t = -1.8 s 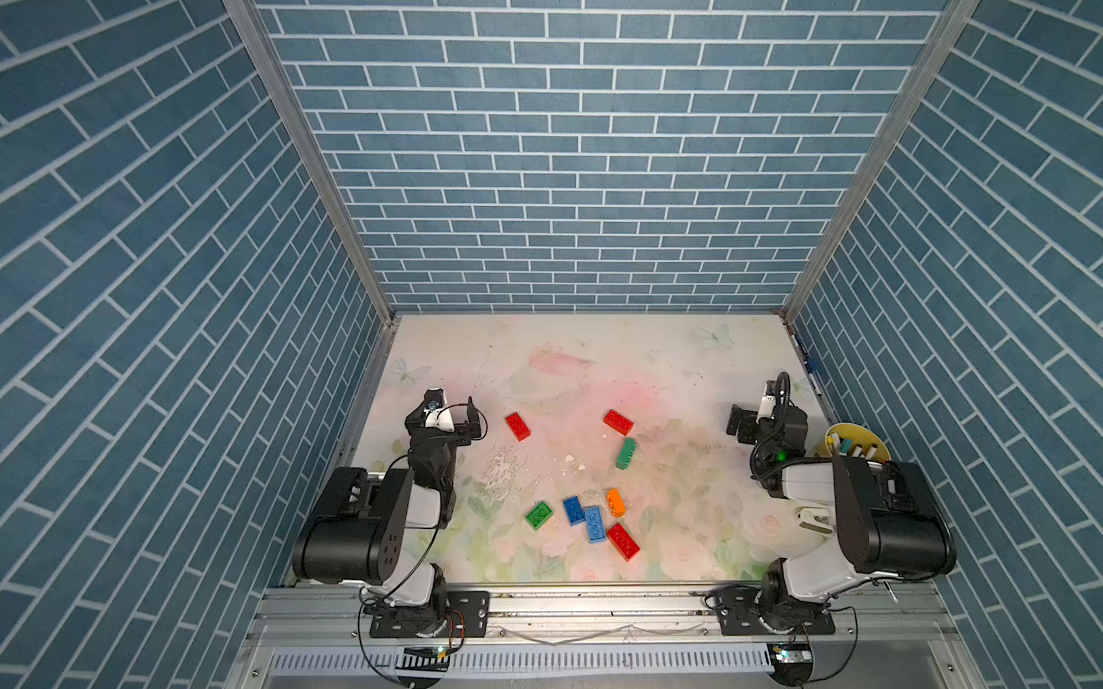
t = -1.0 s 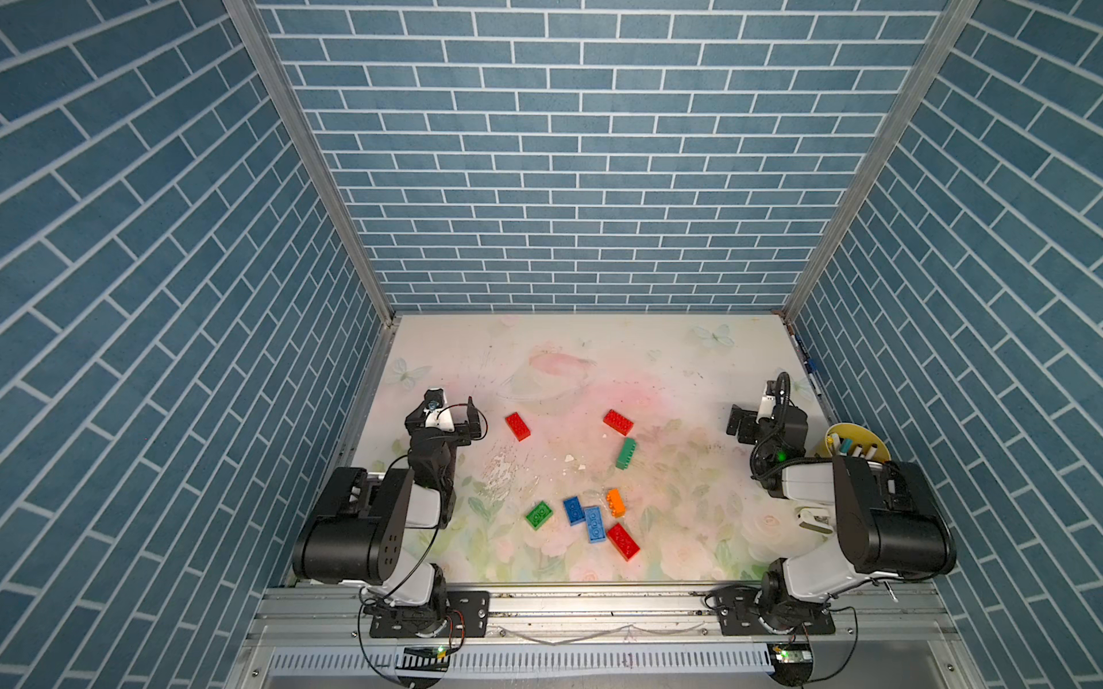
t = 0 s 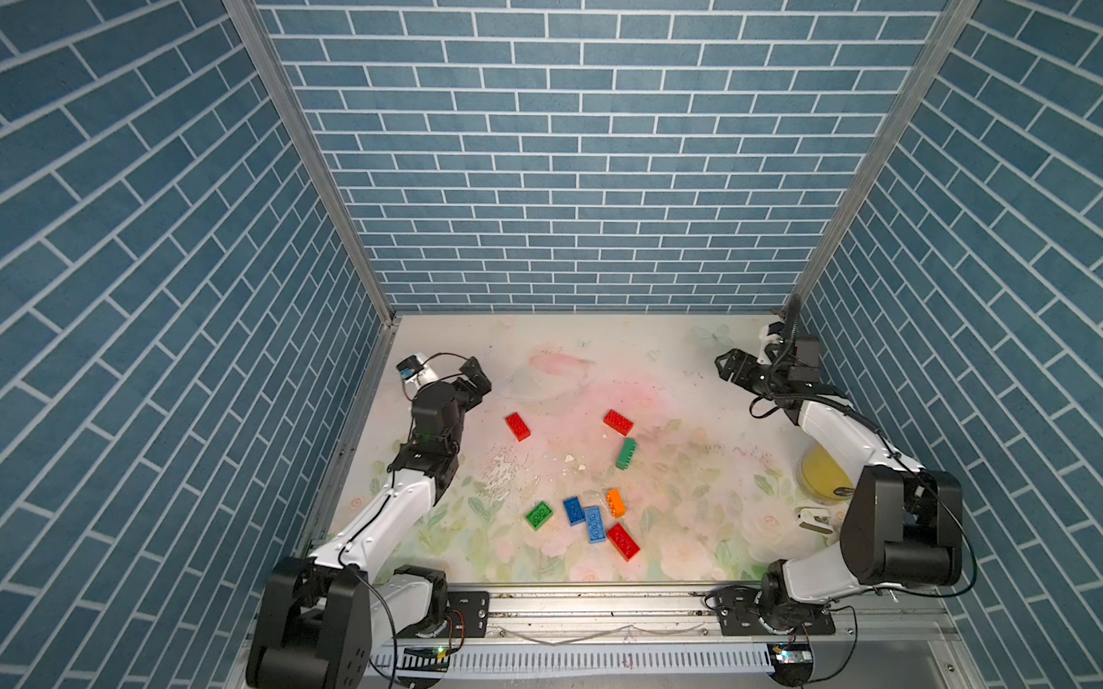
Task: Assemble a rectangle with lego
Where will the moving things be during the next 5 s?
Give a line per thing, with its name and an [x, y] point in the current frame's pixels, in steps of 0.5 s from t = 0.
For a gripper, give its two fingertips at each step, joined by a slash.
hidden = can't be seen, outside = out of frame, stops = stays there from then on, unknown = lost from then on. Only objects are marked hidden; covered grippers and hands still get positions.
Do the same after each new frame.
red lego brick: [517, 425] hidden [517, 425] [517, 425] [517, 425] [517, 425] hidden hidden hidden [574, 417] [574, 417]
red lego brick: [617, 422] [617, 422] [617, 422] [619, 422] [620, 420] [645, 405] [645, 404] [645, 403] [645, 403] hidden [645, 403]
robot's left gripper: [440, 382]/[474, 359] [515, 399]/[554, 390] [495, 409]/[533, 394] [490, 416]/[527, 399] [492, 417]/[528, 400] [498, 416]/[534, 401] [504, 423]/[533, 409] [524, 421]/[537, 415] [563, 416]/[583, 411] [546, 405]/[582, 399] [494, 410]/[532, 398]
robot's right gripper: [716, 359]/[743, 372] [651, 391]/[679, 390] [612, 413]/[635, 403] [609, 426]/[623, 418] [614, 418]/[624, 413] [637, 403]/[648, 401] [634, 392]/[657, 390] [640, 387]/[664, 385] [648, 393]/[672, 392] [634, 400]/[659, 398] [617, 484]/[637, 475]

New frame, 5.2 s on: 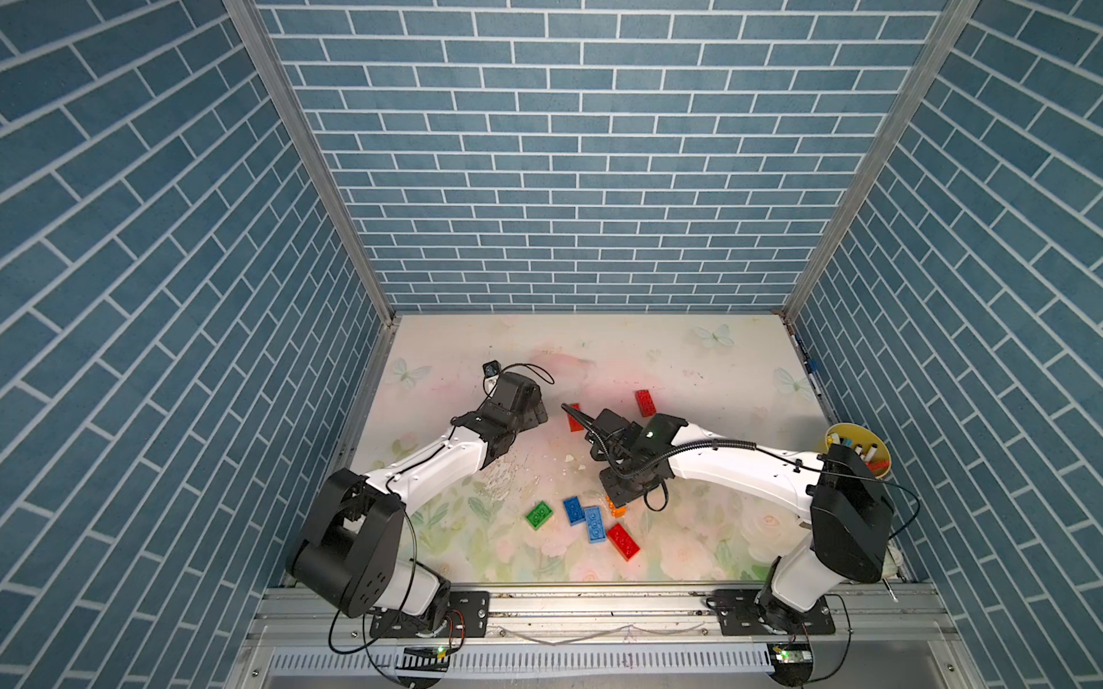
orange lego brick: [615, 501] [614, 496] [609, 469] [604, 411] [592, 414] [596, 412] stops
robot's right gripper: [611, 496]/[630, 487] [609, 506]/[623, 499] [607, 467]/[616, 464] [595, 413]/[603, 412] [587, 413]/[595, 413] [590, 416]/[601, 416] [593, 417]/[610, 417] [593, 405]/[607, 403] stops

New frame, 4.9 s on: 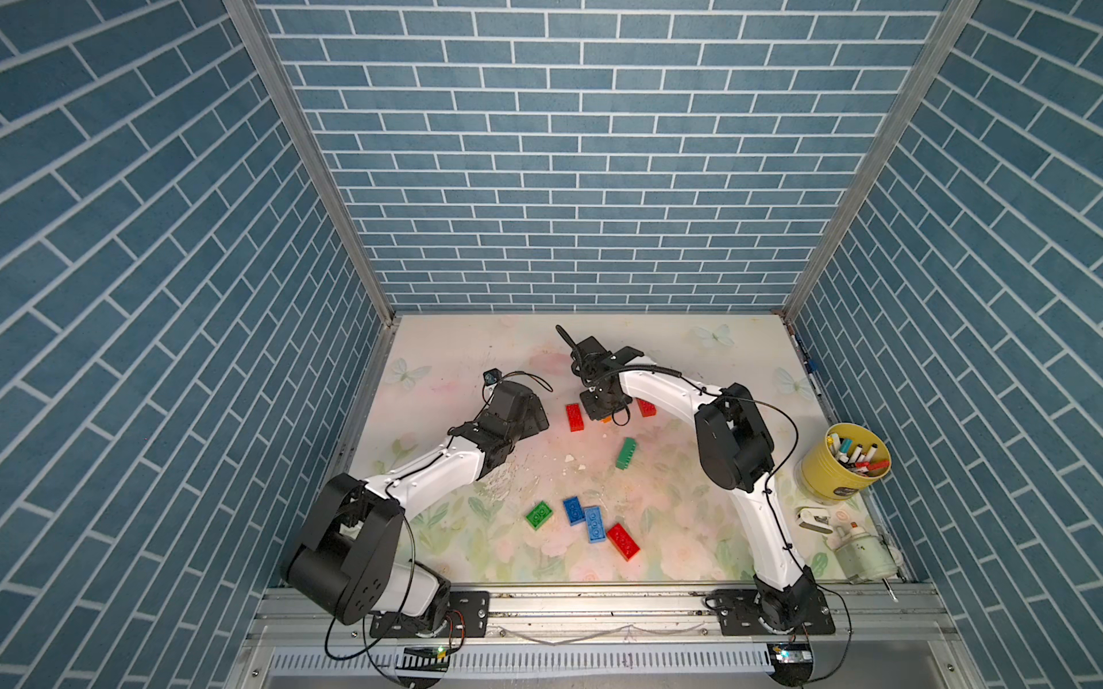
orange lego brick: [601, 412] [601, 403] [584, 419] [554, 440] stops
robot's left gripper: [503, 420]/[539, 408] [497, 413]/[535, 402] [506, 404]/[543, 394] [491, 397]/[528, 381] [472, 406]/[509, 386] [477, 409]/[514, 391] [478, 410]/[516, 391] [480, 412]/[519, 393] [517, 411]/[557, 398] stops
robot's right gripper: [596, 413]/[604, 409] [596, 406]/[604, 403] [580, 418]/[587, 417] [550, 436]/[556, 434] [543, 448]/[550, 446] [543, 451]/[553, 448] [541, 446]/[559, 441] [576, 424]/[598, 418] [622, 445]/[647, 441] [620, 452]/[640, 451] [624, 453]/[632, 453]

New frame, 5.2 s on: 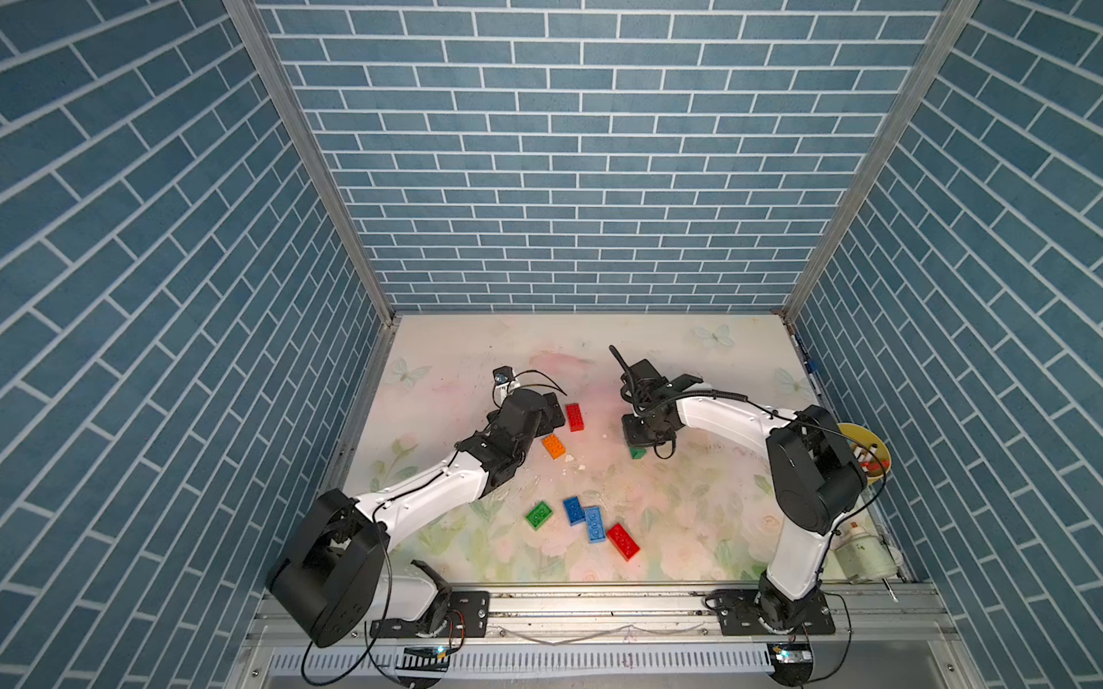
robot's left gripper: [515, 409]/[555, 397] [498, 413]/[539, 397] [480, 419]/[521, 400] [480, 421]/[522, 402] [508, 407]/[552, 402] [619, 413]/[649, 444] [632, 426]/[655, 460] [630, 430]/[646, 453] [623, 412]/[642, 438] stops
robot's right gripper: [630, 443]/[639, 442] [643, 439]/[650, 434] [640, 442]/[648, 436] [624, 443]/[643, 433] [656, 425]/[680, 424] [703, 415]/[725, 427] [698, 415]/[719, 427] [697, 414]/[717, 426] [664, 399]/[677, 412] [634, 410]/[645, 419] [626, 419]/[633, 424]

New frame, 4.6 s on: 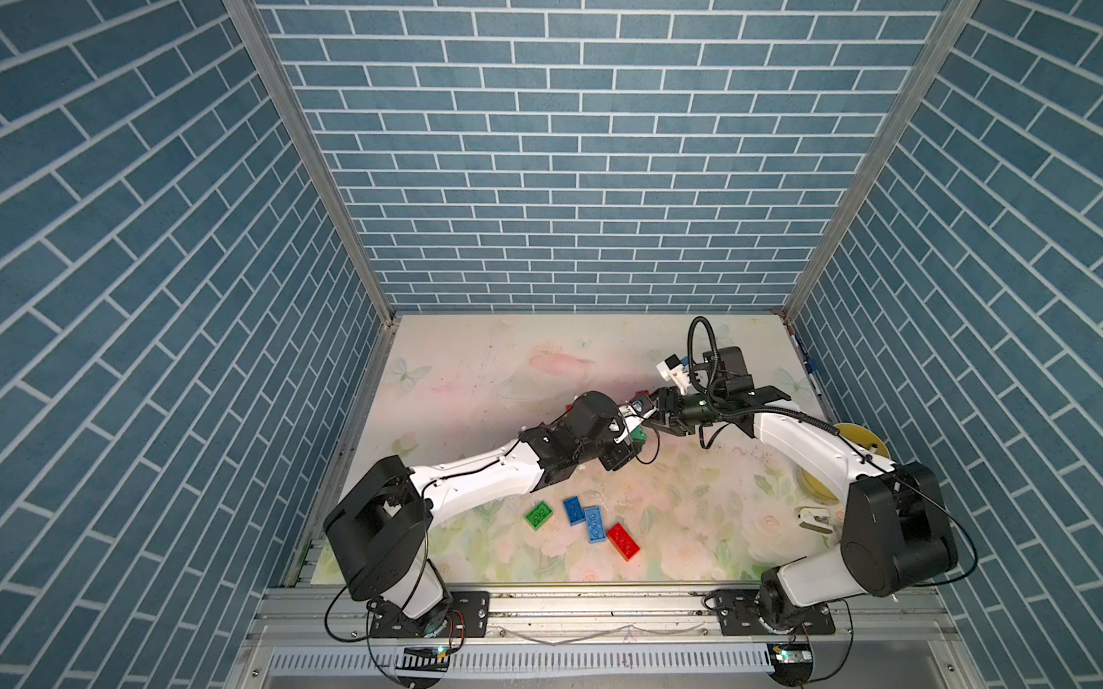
teal green lego brick: [636, 432] [642, 426] [649, 419] [675, 430] [680, 460] stops
robot's left gripper: [623, 415]/[641, 442] [622, 412]/[641, 438] [605, 400]/[638, 434] [555, 383]/[597, 406] [546, 390]/[589, 406] [550, 398]/[593, 408] [558, 393]/[599, 401] [548, 390]/[587, 394] [560, 404]/[587, 402] [572, 414]/[581, 413] [599, 416]/[609, 423]
robot's right gripper: [631, 413]/[642, 421] [626, 419]/[632, 422] [630, 411]/[637, 414] [675, 427]/[688, 432] [675, 456]/[688, 460] [669, 454]/[689, 459] [665, 435]/[691, 434] [658, 410]/[681, 397] [654, 418]/[677, 405] [659, 408]/[682, 396] [731, 383]/[761, 386]

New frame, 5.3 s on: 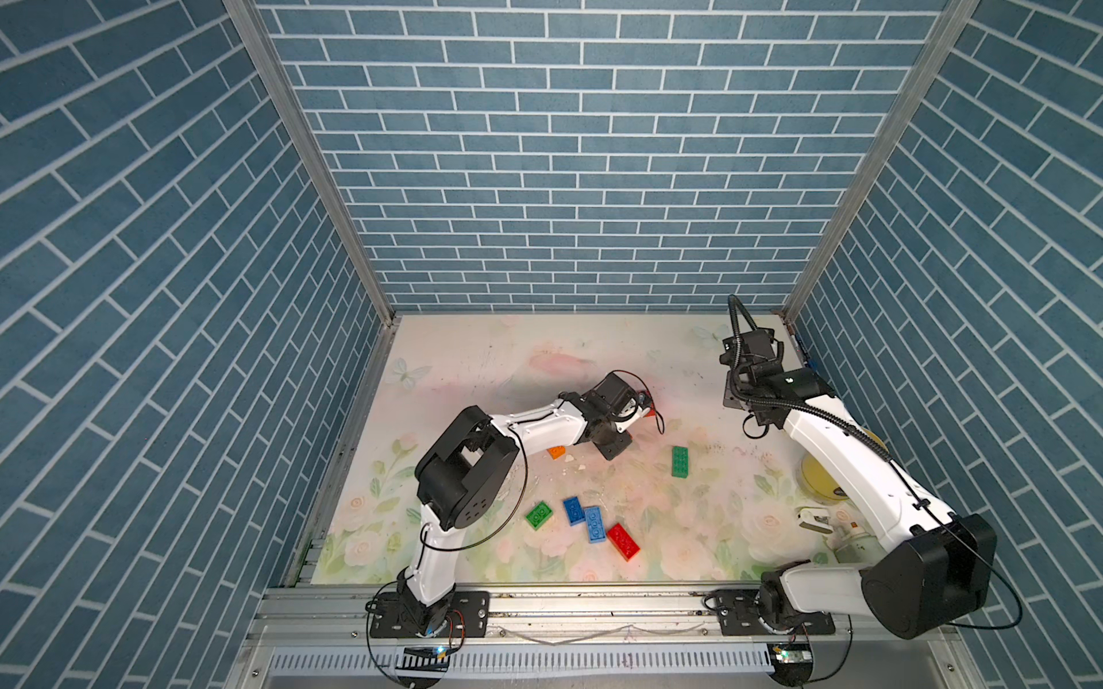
red lego brick: hidden hidden [617, 446] [617, 447] [617, 448] [616, 449] [615, 448] [615, 448] [635, 422] [646, 395] [643, 394]
robot's left gripper: [614, 434]/[622, 444] [602, 424]/[623, 451] [532, 377]/[573, 388] [530, 388]/[569, 394] stops
robot's right gripper: [738, 388]/[768, 393] [717, 391]/[750, 395] [627, 433]/[657, 424] [605, 452]/[633, 439] [604, 453]/[627, 441] [602, 454]/[623, 440] [601, 452]/[622, 438] [601, 453]/[622, 439] [619, 428]/[641, 418] [635, 389]/[658, 383] [632, 393]/[655, 387]

